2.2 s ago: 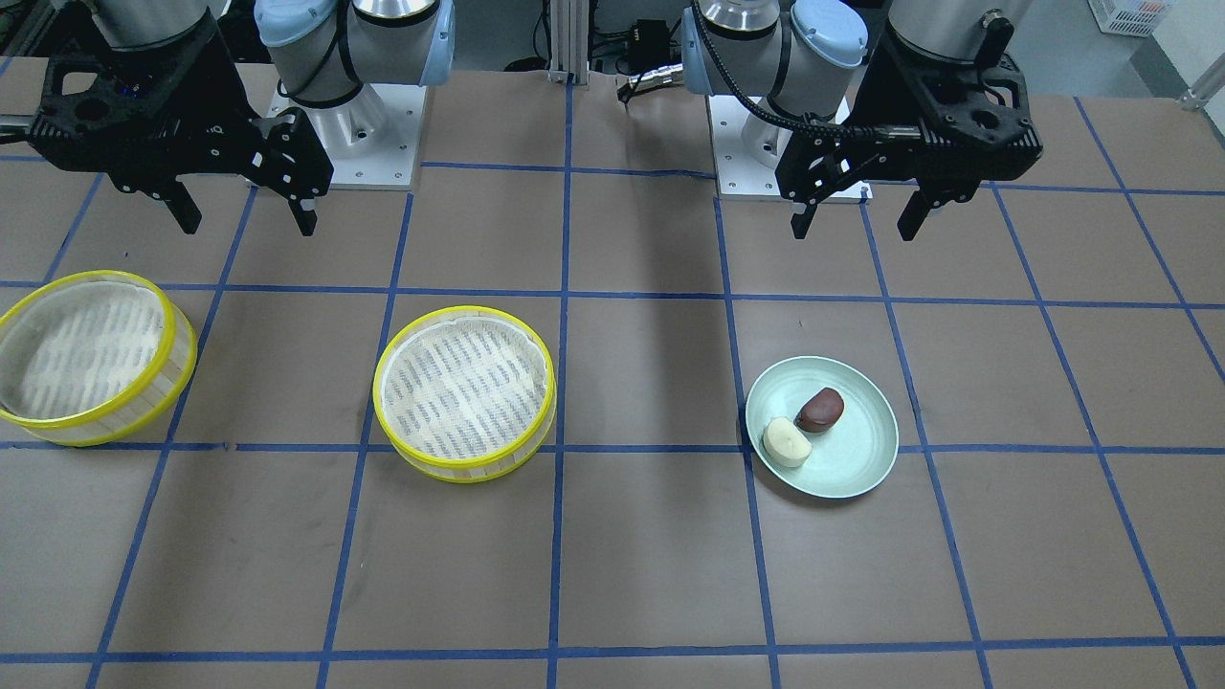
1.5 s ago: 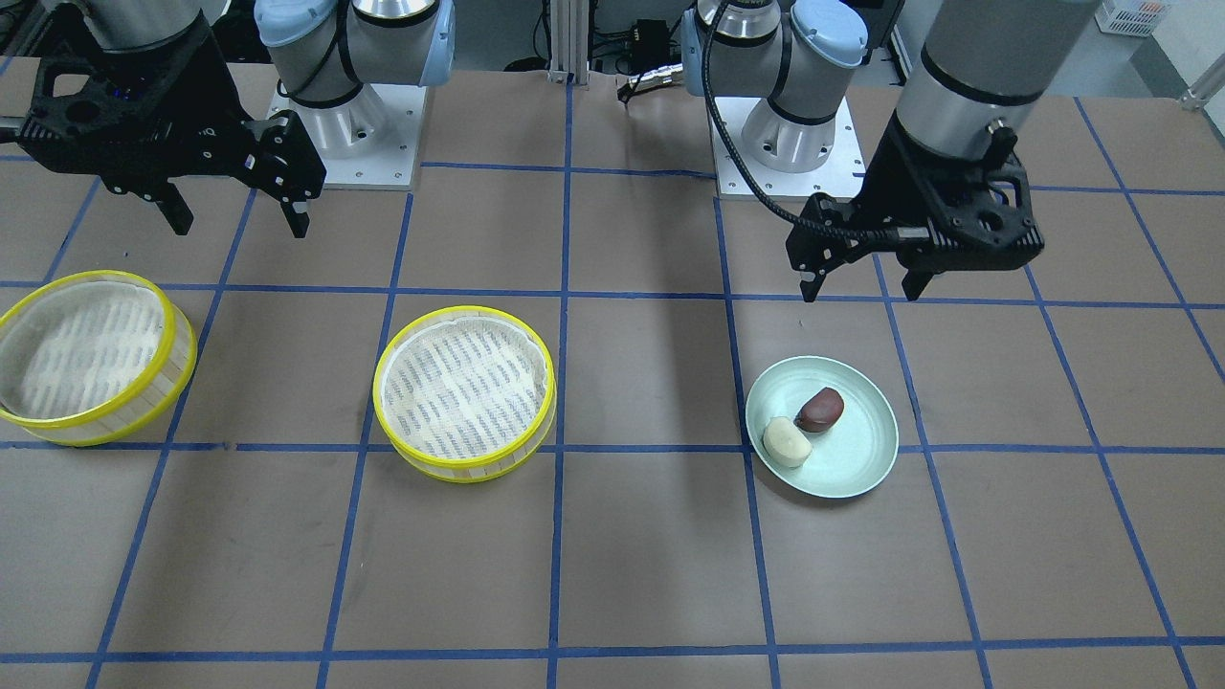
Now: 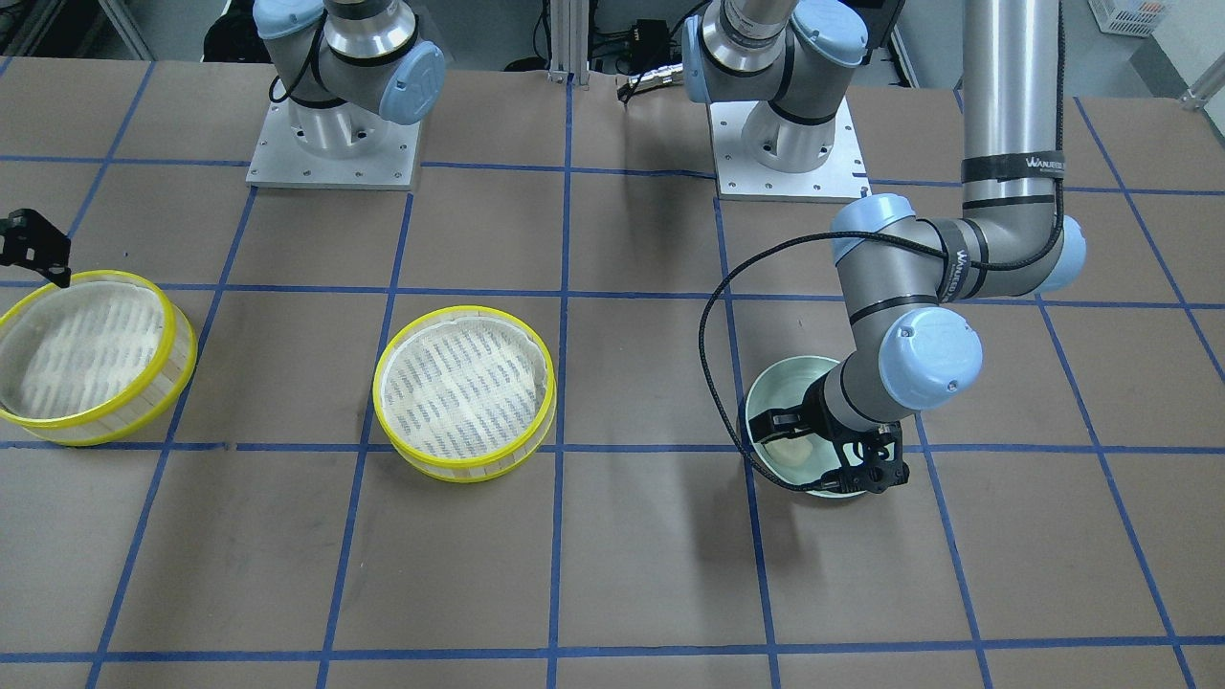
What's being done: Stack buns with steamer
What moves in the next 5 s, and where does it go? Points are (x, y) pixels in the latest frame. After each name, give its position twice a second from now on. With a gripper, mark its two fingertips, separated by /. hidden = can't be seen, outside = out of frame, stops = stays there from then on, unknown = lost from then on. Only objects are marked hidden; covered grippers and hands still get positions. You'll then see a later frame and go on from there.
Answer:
white bun: (787, 448) (785, 444) (783, 440) (781, 437) (672, 417) (558, 396) (493, 383) (488, 381) (489, 377) (495, 362) hidden
yellow-rimmed steamer basket: (92, 358) (92, 358) (92, 358) (92, 358) (84, 355) (75, 352) (83, 344) (128, 340) (210, 352) (310, 354) (372, 358)
robot's left gripper: (826, 427)/(763, 437) (807, 433)/(763, 441) (791, 439)/(781, 441) (780, 431)/(774, 433) (653, 392)/(648, 393) (528, 362)/(522, 362) (492, 374)/(467, 377) (512, 365)/(439, 374) (539, 371)/(462, 378) (695, 377)/(612, 381) (837, 390)/(764, 398)
robot's right gripper: (69, 280)/outside (7, 330)/outside (3, 365)/outside (15, 375)/outside outside outside outside (9, 335)/outside (92, 346)/(83, 346) (200, 342)/(192, 342) (312, 335)/(304, 334)

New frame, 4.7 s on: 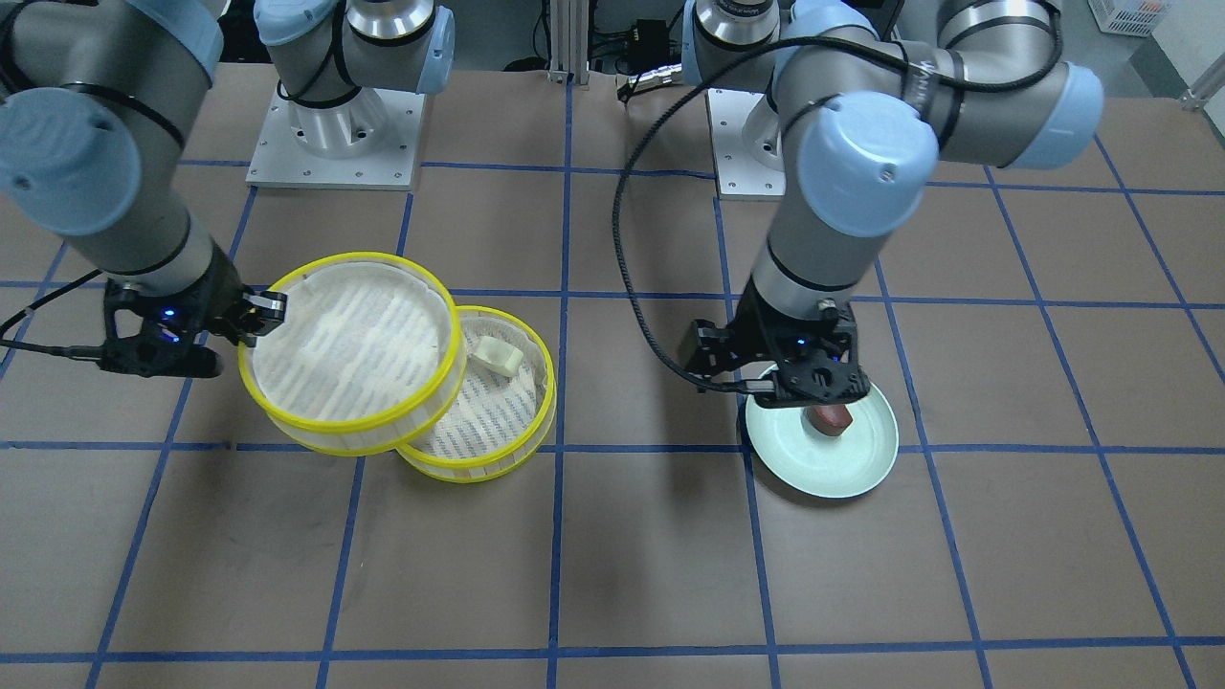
brown bun: (829, 413) (829, 414) (829, 415) (829, 415) (828, 415) (827, 415) (845, 404) (795, 363) (704, 320) (613, 329) (523, 338)
yellow-rimmed steamer basket: (352, 354) (387, 360) (421, 367) (456, 373) stops
robot's left gripper: (777, 380)/(696, 385) (845, 398)/(776, 408) (855, 409)/(792, 420) (842, 406)/(783, 418) (841, 410)/(798, 421) (830, 424)/(822, 426) (848, 417)/(839, 419) (816, 360)/(809, 361) (689, 309)/(682, 311) (568, 304)/(561, 305) (493, 333)/(486, 334)
robot's right gripper: (253, 337)/(245, 337) (335, 341)/(327, 340) (359, 357)/(351, 356) (363, 360)/(356, 359) (365, 355)/(358, 354) (373, 352)/(366, 352) (374, 355)/(363, 354) (387, 359)/(314, 353) (369, 299)/(270, 292) (347, 239)/(236, 234) (345, 223)/(235, 218)

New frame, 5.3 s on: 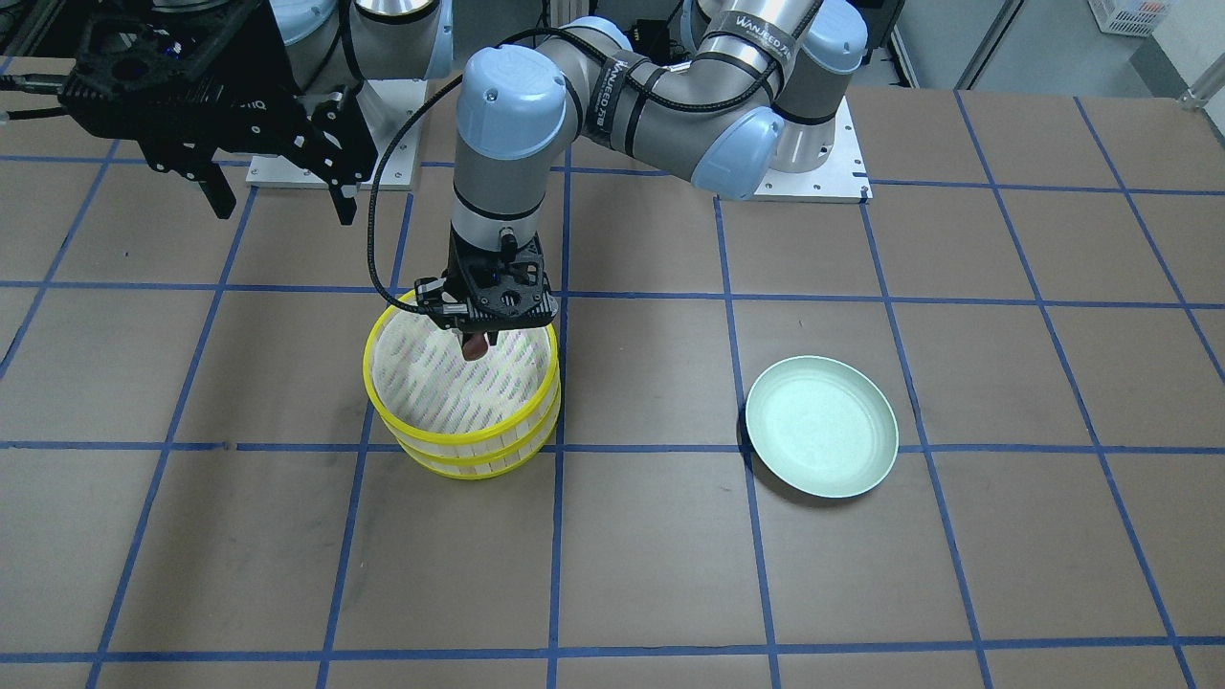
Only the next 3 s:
brown bun: (475, 343) (488, 351) (501, 355) (511, 352) (521, 349) stops
robot's left gripper: (485, 341)/(469, 343) (510, 335)/(441, 340) (541, 340)/(464, 344) (669, 330)/(581, 328) (874, 258)/(772, 253) (928, 223)/(824, 220) (908, 239)/(807, 236)

